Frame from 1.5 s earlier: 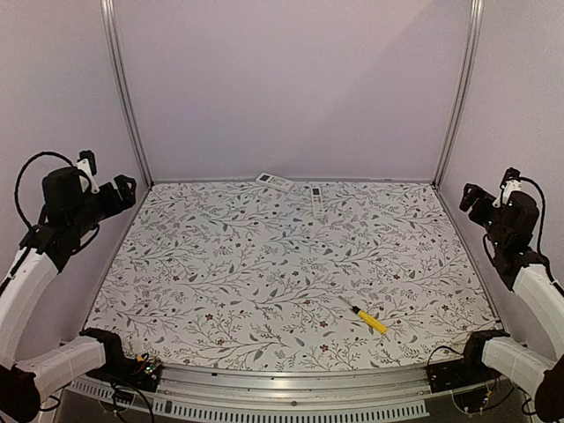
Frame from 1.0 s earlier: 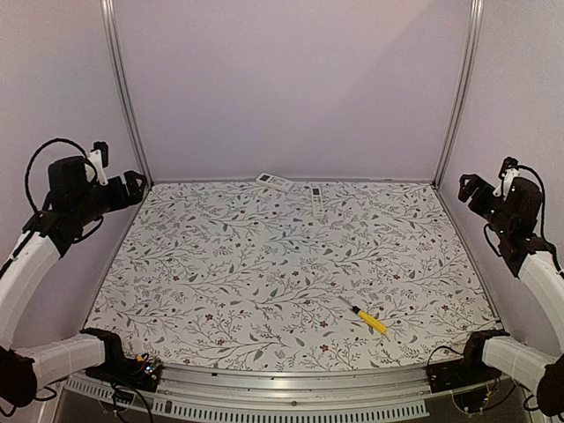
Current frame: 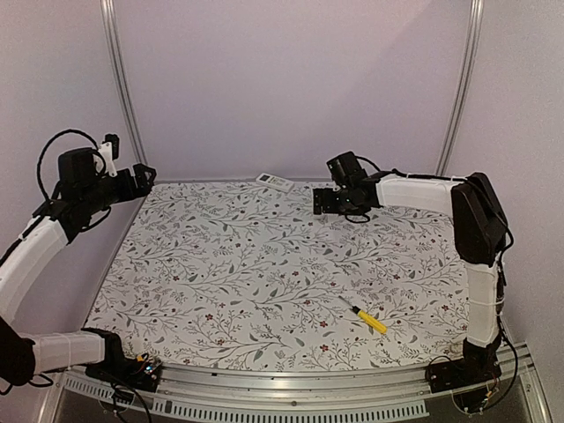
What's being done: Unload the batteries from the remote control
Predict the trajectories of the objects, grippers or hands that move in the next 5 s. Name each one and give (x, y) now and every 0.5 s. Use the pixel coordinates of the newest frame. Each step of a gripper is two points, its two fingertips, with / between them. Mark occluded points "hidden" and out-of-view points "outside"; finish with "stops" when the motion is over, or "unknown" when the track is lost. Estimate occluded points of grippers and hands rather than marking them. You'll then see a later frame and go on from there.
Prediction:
long white remote control: (317, 202) hidden hidden hidden hidden (303, 191) (287, 195) (280, 207) (273, 219) (271, 225) (267, 221)
robot's left gripper: (127, 179)/(155, 173) (125, 179)/(154, 172) (126, 179)/(154, 173) (127, 179)/(155, 173) (127, 179)/(155, 173) (149, 178)/(172, 179) (214, 178)/(220, 190) (234, 191)/(234, 199) (243, 204)/(242, 208) (247, 212)/(245, 212) (240, 210)/(239, 209)
robot's right gripper: (314, 205)/(344, 206) (304, 210)/(327, 209) (309, 214)/(329, 212) (312, 215)/(325, 214) (310, 215)/(320, 214) (314, 188)/(324, 188) (312, 218)/(313, 215) (304, 236)/(303, 234) (296, 238)/(295, 236) (296, 241)/(296, 239) (300, 221)/(308, 211)

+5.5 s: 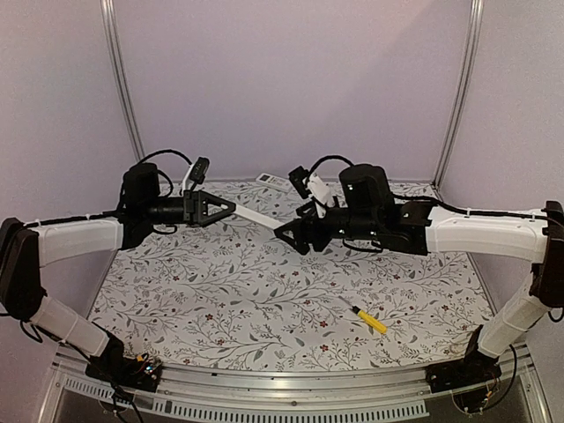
long white remote control: (262, 219) (262, 221) (261, 223) (267, 211) (260, 218) (259, 232) (262, 234) (256, 225) (255, 223) (253, 221) (250, 218)
white battery cover: hidden hidden hidden (282, 223) (276, 234) (275, 246) (278, 247) (274, 235) (273, 233) (271, 231) (268, 227)
robot's left gripper: (233, 210)/(234, 207) (233, 212)/(234, 209) (234, 216)/(235, 212) (226, 209)/(230, 204) (236, 208)/(238, 211) (246, 220)/(245, 221) (244, 220)/(244, 221) (238, 213)/(238, 213) (237, 212)/(237, 212) (236, 212)/(236, 212) (230, 205)/(230, 206)
robot's right gripper: (275, 233)/(296, 213) (272, 237)/(285, 223) (272, 246)/(276, 240) (281, 239)/(285, 234) (280, 246)/(281, 244) (280, 258)/(280, 256) (284, 259)/(290, 249) (264, 242)/(276, 240) (263, 233)/(272, 235) (268, 234)/(272, 236) (276, 234)/(284, 238)

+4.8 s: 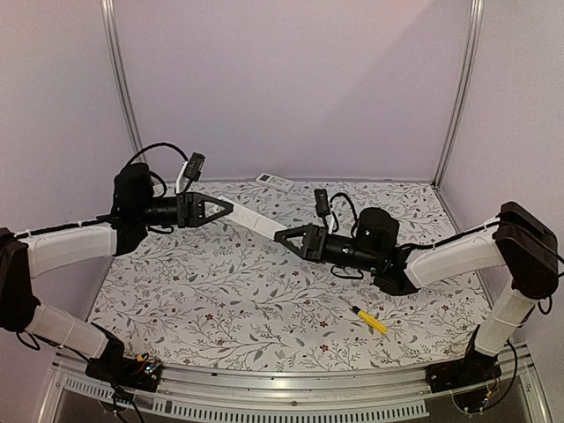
long white remote control: (250, 219) (249, 217) (248, 219) (248, 218) (248, 217) (248, 218) (248, 218) (248, 219) (238, 210) (229, 205) (226, 208)
white battery cover: (269, 228) (266, 226) (267, 229) (269, 229) (272, 228) (271, 227) (269, 227) (267, 227) (281, 227) (290, 226) hidden
robot's left gripper: (232, 208)/(232, 208) (230, 206)/(230, 206) (229, 207)/(229, 207) (232, 210)/(231, 210) (230, 206)/(230, 206) (230, 206)/(230, 206) (230, 207)/(230, 207) (230, 208)/(230, 208) (227, 205)/(227, 205) (208, 196)/(209, 195) (211, 202)/(213, 202)
robot's right gripper: (277, 234)/(282, 237) (268, 226)/(277, 228) (269, 225)/(272, 225) (275, 231)/(278, 231) (281, 230)/(285, 232) (283, 233)/(283, 233) (282, 232)/(282, 232) (277, 231)/(278, 231) (279, 231)/(279, 231) (325, 220)/(325, 221) (355, 245)/(355, 245)

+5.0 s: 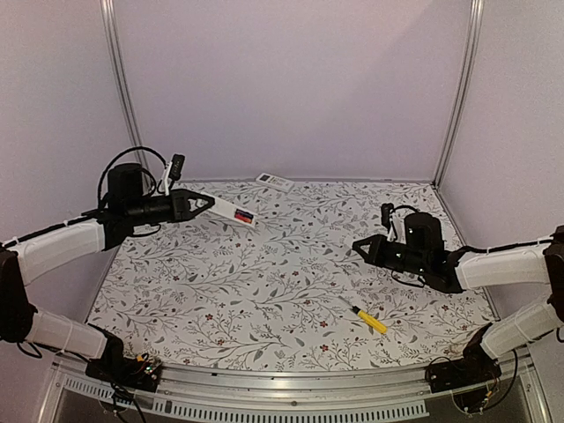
long white remote control: (226, 208) (231, 213) (238, 219) (252, 249) (272, 278) (280, 289) (279, 295) stops
robot's left gripper: (211, 202)/(213, 202) (216, 205)/(218, 204) (218, 207)/(221, 206) (234, 234)/(236, 233) (264, 266)/(266, 266) (271, 273)/(275, 273) (265, 272)/(277, 276) (248, 243)/(269, 253) (206, 193)/(227, 193) (210, 201)/(229, 199) (210, 200)/(229, 198)
robot's right gripper: (355, 245)/(355, 245) (352, 265)/(352, 265) (346, 266)/(355, 269) (347, 250)/(360, 254) (357, 261)/(369, 263) (356, 261)/(367, 263) (352, 266)/(364, 268) (362, 271)/(376, 275) (363, 306)/(380, 307) (366, 321)/(384, 319) (363, 326)/(377, 323)

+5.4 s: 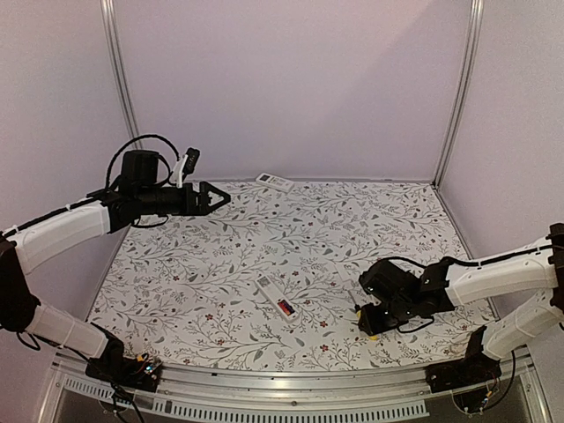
yellow-handled screwdriver: (363, 317) (363, 315) (316, 276) (272, 246) (260, 247) (257, 249) (254, 248) (258, 242) (259, 242) (262, 246) (268, 278)
robot's left gripper: (210, 201)/(229, 198) (211, 201)/(229, 198) (232, 210)/(246, 210) (243, 219)/(252, 217) (250, 225)/(252, 224) (251, 223)/(251, 223) (238, 222)/(238, 222) (237, 214)/(237, 214) (236, 215)/(236, 215) (237, 217)/(236, 217) (231, 206)/(240, 207)
robot's right gripper: (359, 326)/(370, 323) (363, 323)/(368, 321) (319, 272)/(324, 271) (273, 258)/(277, 255) (260, 258)/(265, 255) (260, 258)/(270, 250) (278, 245)/(309, 231) (285, 237)/(299, 234) (269, 246)/(273, 245) (269, 243)/(269, 243) (291, 239)/(291, 239)

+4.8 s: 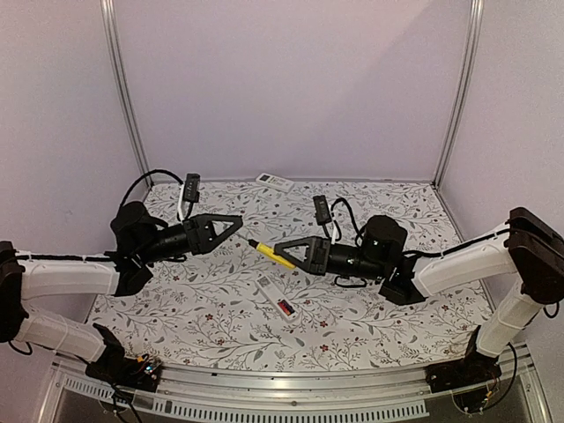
yellow-handled screwdriver: (268, 251) (269, 319) (258, 323) (248, 329) (248, 331) (248, 331) (248, 331) (258, 292) (299, 247) (306, 225) (307, 222)
robot's left gripper: (240, 219)/(241, 220) (239, 221)/(252, 220) (239, 233)/(253, 233) (210, 218)/(227, 218) (193, 208)/(212, 209) (191, 208)/(210, 209) (188, 206)/(208, 207) (181, 200)/(198, 202) (231, 221)/(240, 228) (282, 237)/(291, 245) (307, 244)/(313, 246)
robot's right gripper: (276, 247)/(278, 247) (324, 228)/(324, 228) (334, 252)/(337, 252) (284, 297)/(298, 293) (237, 318)/(255, 309) (230, 329)/(246, 319) (236, 320)/(239, 318) (244, 284)/(248, 282) (292, 230)/(296, 230) (303, 199)/(307, 200) (303, 198)/(308, 199)

